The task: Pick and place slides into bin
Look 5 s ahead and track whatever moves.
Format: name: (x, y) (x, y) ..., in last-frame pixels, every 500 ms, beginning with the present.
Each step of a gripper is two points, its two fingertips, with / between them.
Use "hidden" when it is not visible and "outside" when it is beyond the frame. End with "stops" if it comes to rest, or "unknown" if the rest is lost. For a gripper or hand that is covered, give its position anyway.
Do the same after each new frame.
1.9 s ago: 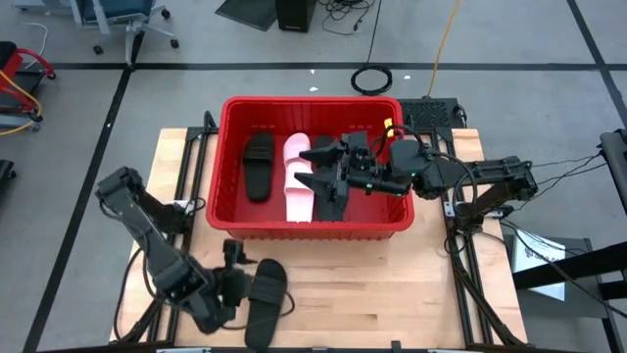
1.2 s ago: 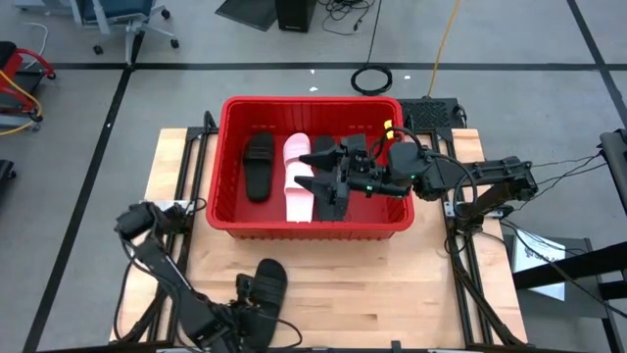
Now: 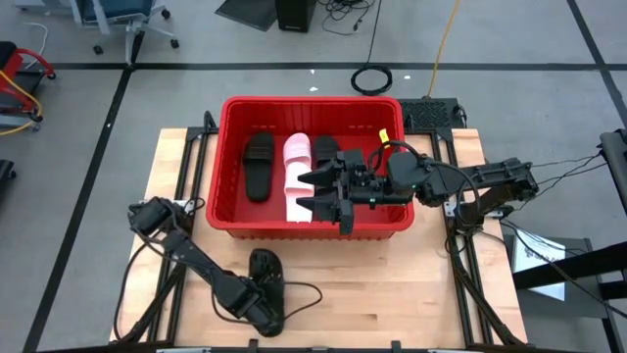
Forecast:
black slide sandal: (267, 292) (263, 299) (259, 259) (256, 219) (253, 189) (251, 187) (249, 190) (249, 190) (254, 191) (261, 192) (261, 192)
robot's left gripper: (273, 265)/(272, 279) (272, 275)/(272, 276) (266, 263)/(266, 263) (256, 185)/(256, 185) (265, 168)/(265, 168) (258, 166)/(258, 167) (258, 174)/(258, 175) (258, 177)/(258, 183) (261, 160)/(261, 177) (245, 161)/(246, 178) (245, 140)/(253, 159)
robot's right gripper: (297, 197)/(298, 177) (297, 195)/(298, 176) (297, 184)/(299, 165) (297, 174)/(300, 155) (297, 170)/(300, 152) (298, 152)/(304, 137) (298, 139)/(305, 126) (298, 135)/(306, 123) (298, 139)/(305, 127) (297, 144)/(304, 131) (297, 152)/(301, 136)

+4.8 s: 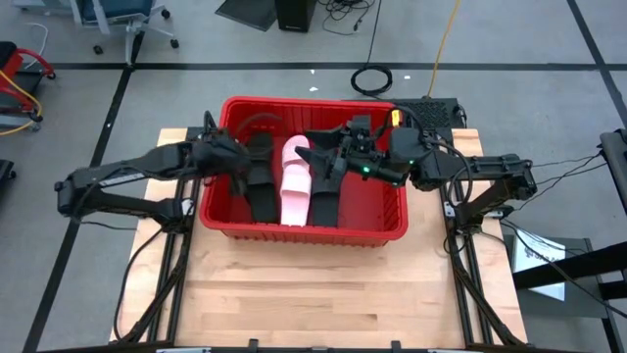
robot's left gripper: (248, 150)/(253, 169) (243, 138)/(249, 158) (233, 144)/(235, 164) (223, 138)/(223, 159) (198, 133)/(196, 152) (202, 150)/(198, 167) (199, 154)/(197, 171) (205, 161)/(203, 179) (218, 172)/(215, 190) (227, 186)/(223, 205) (229, 190)/(224, 208)
robot's right gripper: (297, 145)/(304, 131) (300, 161)/(301, 141) (317, 158)/(316, 135) (350, 146)/(347, 124) (436, 140)/(423, 115) (466, 163)/(451, 143) (481, 166)/(467, 147) (485, 168)/(472, 150) (469, 169)/(456, 154) (447, 179)/(439, 162) (402, 205)/(403, 185)

